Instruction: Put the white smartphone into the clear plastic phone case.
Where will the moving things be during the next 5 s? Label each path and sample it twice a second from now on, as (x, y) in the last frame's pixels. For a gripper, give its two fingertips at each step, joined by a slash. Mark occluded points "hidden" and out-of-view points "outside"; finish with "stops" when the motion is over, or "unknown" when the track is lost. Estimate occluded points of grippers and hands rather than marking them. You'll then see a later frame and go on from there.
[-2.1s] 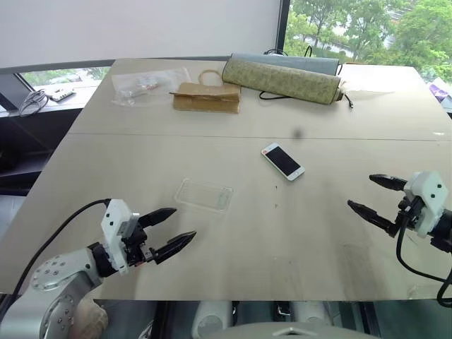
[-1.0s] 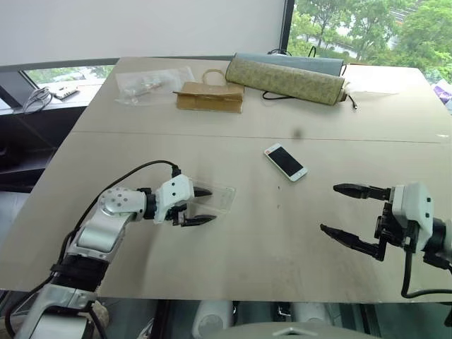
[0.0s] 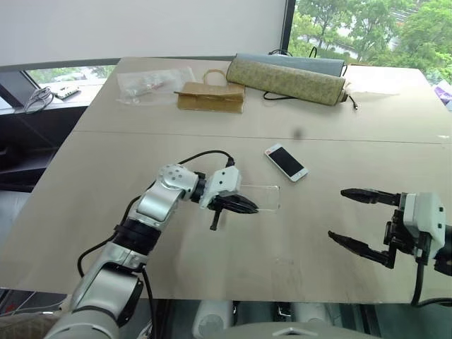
clear plastic phone case: (251, 197) (261, 204) (269, 205) (265, 204) stops
white smartphone: (285, 162) (285, 162) (285, 162) (285, 162) (283, 161) (280, 161) (278, 160) (277, 177) (276, 193) (275, 201) (273, 203)
left gripper: (258, 208)/(258, 211) (270, 215)/(270, 218) (280, 214)/(280, 217) (262, 195)/(268, 220) (239, 188)/(249, 218) (221, 187)/(234, 217) (206, 185)/(220, 215) (206, 189)/(221, 219) (206, 193)/(221, 222) stops
right gripper: (340, 192)/(328, 232) (343, 191)/(328, 228) (342, 188)/(326, 226) (331, 170)/(311, 198) (315, 162)/(295, 181) (302, 163)/(285, 178) (292, 163)/(277, 175) (290, 172)/(282, 190) (289, 181)/(288, 206) (288, 186)/(290, 212) (286, 187)/(289, 214)

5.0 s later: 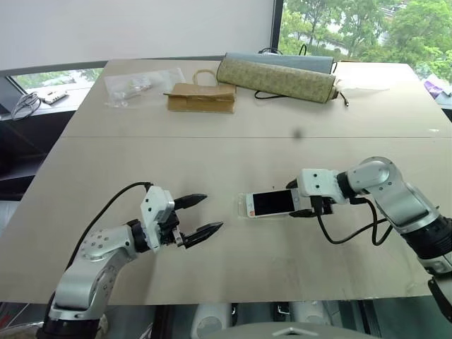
clear plastic phone case: (265, 205) (265, 209) (266, 213) (268, 213) stops
white smartphone: (273, 203) (274, 207) (275, 211) (276, 211) (276, 211) (276, 211) (276, 211) (273, 211) stops
left gripper: (208, 196)/(223, 223) (209, 196)/(224, 224) (210, 197)/(225, 225) (220, 203)/(228, 218) (234, 216)/(234, 218) (239, 215)/(239, 217) (239, 215)/(239, 217) (239, 215)/(240, 217) stops
right gripper: (286, 187)/(289, 214) (283, 189)/(285, 218) (278, 190)/(281, 223) (298, 187)/(296, 202) (308, 202)/(308, 204) (301, 210)/(301, 212) (303, 207)/(303, 209) (301, 208)/(301, 210) (292, 212)/(292, 214) (287, 211)/(287, 214) (297, 206)/(297, 208)

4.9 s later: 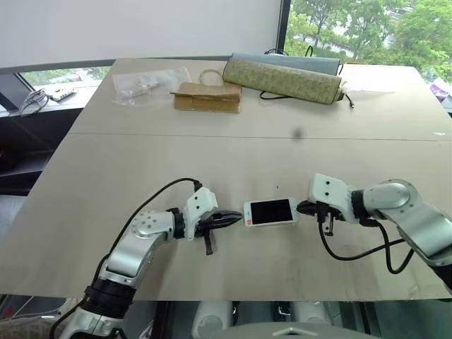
clear plastic phone case: (270, 213) (270, 213) (270, 213) (270, 212) (269, 211) (270, 207) (271, 204) stops
white smartphone: (271, 211) (271, 211) (271, 211) (270, 211) (269, 209) (270, 206) (271, 203) stops
left gripper: (242, 215)/(243, 217) (243, 214)/(243, 216) (243, 214)/(243, 216) (243, 214)/(243, 216) (241, 212)/(241, 215) (240, 208)/(240, 210) (238, 204)/(238, 206) (243, 196)/(243, 199) (254, 197)/(254, 199) (264, 198)/(264, 200) (270, 199)/(270, 201)
right gripper: (296, 207)/(296, 209) (300, 204)/(300, 206) (302, 205)/(302, 207) (296, 207)/(296, 209) (293, 205)/(293, 207) (286, 200)/(285, 202) (278, 195)/(278, 197) (277, 190)/(276, 192) (283, 191)/(283, 193) (290, 191)/(290, 193) (292, 192)/(292, 194)

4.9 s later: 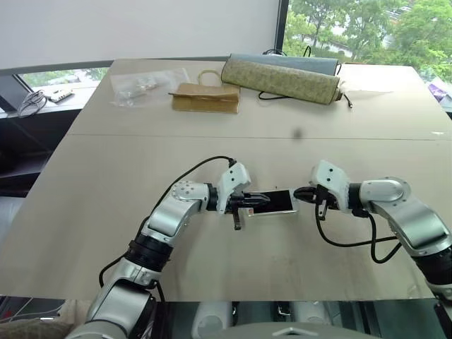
left gripper: (270, 198)/(270, 201) (269, 202)/(269, 204) (269, 203)/(269, 206) (269, 203)/(269, 206) (270, 202)/(270, 205) (269, 202)/(269, 205) (269, 202)/(269, 205) (256, 175)/(265, 186) (238, 157)/(258, 177) (209, 194)/(227, 217) (199, 194)/(220, 215)
right gripper: (293, 192)/(293, 194) (290, 193)/(290, 195) (288, 195)/(288, 197) (289, 194)/(289, 196) (294, 204)/(294, 207) (292, 210)/(292, 213) (290, 205)/(290, 207) (299, 180)/(290, 191) (314, 163)/(295, 187) (363, 186)/(340, 208) (369, 184)/(344, 206)

